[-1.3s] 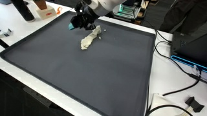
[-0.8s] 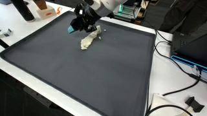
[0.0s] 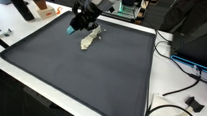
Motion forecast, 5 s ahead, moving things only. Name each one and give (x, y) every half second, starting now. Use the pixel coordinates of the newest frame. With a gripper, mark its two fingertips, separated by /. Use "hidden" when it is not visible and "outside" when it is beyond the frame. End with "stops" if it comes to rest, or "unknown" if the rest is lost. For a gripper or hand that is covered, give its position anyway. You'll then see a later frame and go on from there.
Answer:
teal measuring scoop: (72, 29) (76, 29) (80, 28) (84, 28) (90, 29) (95, 31) (98, 29) (101, 28) (103, 26) (104, 24) (105, 22)
gripper: (74, 22)/(80, 29) (73, 19)/(80, 26) (77, 17)/(85, 23) (83, 19)/(91, 23) (87, 22)/(96, 23) (90, 24)/(98, 23) (93, 24)/(101, 22) (95, 23)/(102, 20) (97, 22)/(102, 19) (98, 21)/(103, 17) (99, 20)/(104, 16)

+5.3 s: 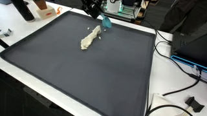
teal measuring scoop: (106, 21) (105, 13) (104, 8) (101, 5) (99, 3) (97, 2) (95, 1) (95, 3) (93, 9) (96, 14) (96, 18)
gripper: (98, 17)/(104, 13) (97, 8)/(103, 4) outside outside outside outside outside outside (83, 2)/outside (88, 10)/(93, 3) (87, 16)/(91, 9)

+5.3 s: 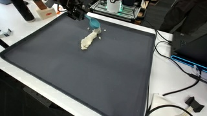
teal measuring scoop: (93, 22) (89, 28) (89, 30) (89, 31) stops
gripper: (85, 20)/(88, 13) (82, 25)/(85, 20) (82, 28)/(85, 23) (82, 29)/(84, 25) (81, 29)/(83, 25) stops

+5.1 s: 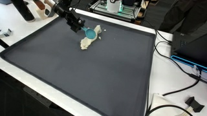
teal measuring scoop: (89, 33) (89, 31) (89, 29) (89, 25) (87, 18) (85, 13) (82, 12) (79, 12) (79, 11) (78, 11) (72, 14)
gripper: (82, 30)/(84, 27) (82, 29)/(84, 26) (81, 26)/(84, 23) (81, 21)/(85, 18) (79, 13)/(84, 10) (77, 6)/(83, 4) (72, 2)/(80, 2) (70, 1)/(79, 2) outside/(81, 1) (72, 0)/(80, 1) (67, 3)/(74, 7)

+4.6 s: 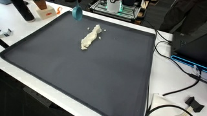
teal measuring scoop: (77, 12) (71, 14) (67, 15) (67, 15) (69, 18) (70, 22) (72, 25) (73, 27) (73, 28) (73, 28) (74, 27)
gripper: (71, 0)/(79, 2) (67, 3)/(73, 8) (64, 5)/(68, 12) (67, 8)/(70, 15) (69, 13)/(73, 21) (71, 19)/(75, 26) (72, 22)/(77, 29) (73, 23)/(78, 30) (73, 24)/(79, 30) (74, 26)/(80, 31) (75, 24)/(82, 29)

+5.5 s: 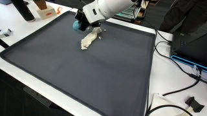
teal measuring scoop: (77, 25) (81, 25) (81, 24) (82, 24) (85, 24) (88, 23) (89, 23) (90, 23) (92, 24) (91, 28) (91, 32)
gripper: (78, 22)/(85, 26) (82, 22)/(89, 24) (82, 19)/(89, 21) (82, 17)/(90, 19) (84, 16)/(92, 17) (83, 14)/(92, 14) (83, 14)/(91, 12) (84, 16)/(91, 12) (84, 17)/(90, 12) (83, 22)/(87, 18) (84, 28)/(87, 25)

